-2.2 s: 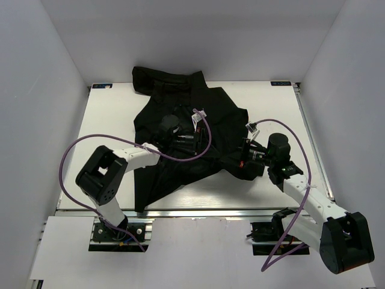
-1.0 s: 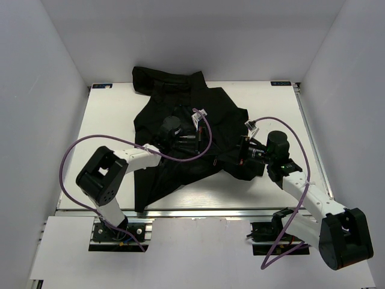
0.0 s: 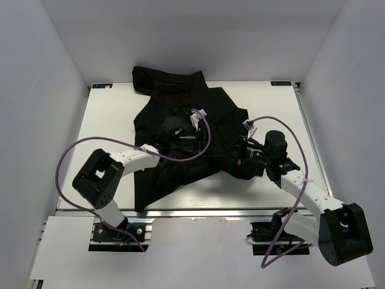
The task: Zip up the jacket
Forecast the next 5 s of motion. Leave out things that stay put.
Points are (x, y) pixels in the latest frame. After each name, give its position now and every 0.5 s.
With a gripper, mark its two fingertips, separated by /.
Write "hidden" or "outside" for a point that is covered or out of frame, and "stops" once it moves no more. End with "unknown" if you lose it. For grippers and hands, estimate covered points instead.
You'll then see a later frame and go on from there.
black hooded jacket: (189, 133) (189, 133) (190, 132) (192, 123) stops
robot's left gripper: (219, 151)/(225, 153) (165, 154)/(182, 148) (151, 175)/(168, 166) (168, 149)/(182, 141) (151, 175)/(168, 165) (159, 197)/(170, 191) (165, 195)/(171, 192) (167, 192)/(168, 191) (162, 190)/(169, 187) (165, 194)/(171, 192) (172, 189)/(172, 189)
robot's right gripper: (217, 156)/(217, 156) (221, 155)/(221, 155) (214, 154)/(214, 154) (216, 131)/(216, 131) (219, 121)/(219, 121) (218, 122)/(218, 122) (218, 126)/(218, 126) (219, 132)/(219, 132) (219, 133)/(219, 133) (219, 134)/(219, 134) (219, 140)/(219, 140)

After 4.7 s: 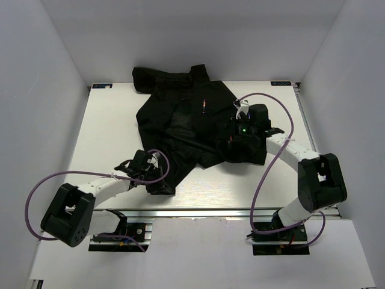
black hooded jacket: (191, 123) (192, 123) (196, 125) (197, 128) stops
robot's left gripper: (167, 192)/(172, 191) (175, 179)/(175, 179) (186, 143)/(186, 143) (191, 141)/(191, 141) stops
robot's right gripper: (219, 135)/(219, 135) (218, 146)/(218, 146) (211, 143)/(211, 143) (200, 148)/(200, 148) (198, 145)/(198, 145) stops

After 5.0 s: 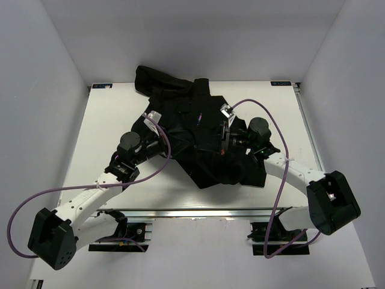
robot's left gripper: (190, 142)/(190, 142) (189, 142)/(189, 142) (191, 144)/(191, 144) (192, 148)/(192, 148) (191, 150)/(191, 150) (191, 152)/(191, 152) (189, 153)/(191, 154) (182, 155)/(191, 158) (183, 160)/(187, 159) (183, 158)/(186, 157) (185, 155)/(186, 153)
robot's right gripper: (196, 147)/(196, 147) (196, 146)/(196, 146) (196, 144)/(196, 144) (196, 146)/(196, 146) (196, 145)/(196, 145) (194, 143)/(194, 143) (194, 145)/(194, 145) (193, 146)/(193, 146) (190, 150)/(190, 150) (190, 151)/(190, 151) (189, 153)/(189, 153)

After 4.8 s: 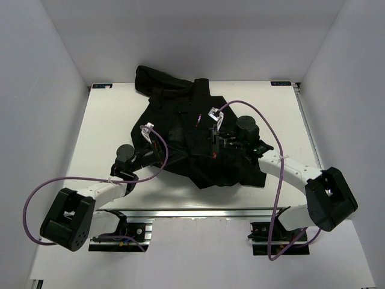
robot's right gripper: (189, 152)/(189, 152) (189, 155)/(189, 155) (188, 153)/(188, 153) (188, 150)/(188, 150) (188, 150)/(188, 150) (194, 146)/(199, 140) (188, 165)/(193, 154) (191, 164)/(195, 155) (192, 156)/(192, 156) (190, 157)/(190, 157) (190, 152)/(190, 152)

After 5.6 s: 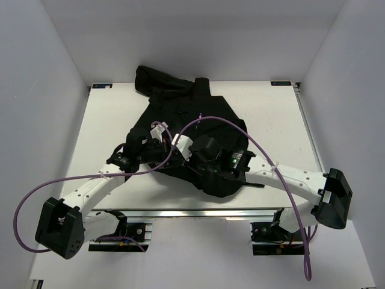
robot's left gripper: (185, 163)/(185, 163) (185, 163)/(185, 163) (182, 153)/(182, 153) (180, 153)/(180, 153) (175, 170)/(187, 168) (177, 152)/(193, 158) (180, 143)/(196, 152) (180, 143)/(195, 153) (185, 149)/(193, 155) (191, 152)/(191, 152) (188, 155)/(188, 155)
robot's right gripper: (189, 162)/(189, 162) (189, 160)/(189, 160) (186, 146)/(186, 146) (184, 146)/(184, 146) (199, 148)/(199, 148) (197, 150)/(197, 150) (195, 149)/(195, 149) (195, 148)/(195, 148) (195, 147)/(195, 147) (194, 146)/(194, 146) (191, 138)/(191, 138)

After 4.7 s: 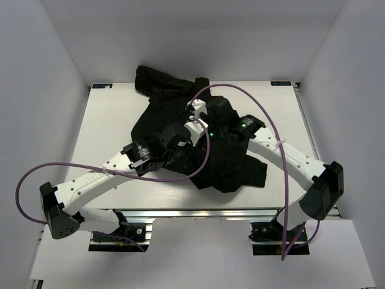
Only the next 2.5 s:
black hooded jacket: (197, 133) (201, 133) (208, 132) (214, 130) stops
robot's left gripper: (190, 153)/(190, 153) (188, 158)/(188, 158) (183, 185)/(183, 185) (177, 221)/(177, 221) (175, 177)/(195, 178) (101, 129)/(114, 114)
robot's right gripper: (191, 145)/(191, 145) (188, 119)/(188, 119) (213, 74)/(213, 74) (236, 57)/(236, 57) (222, 71)/(239, 69) (255, 96)/(273, 102)

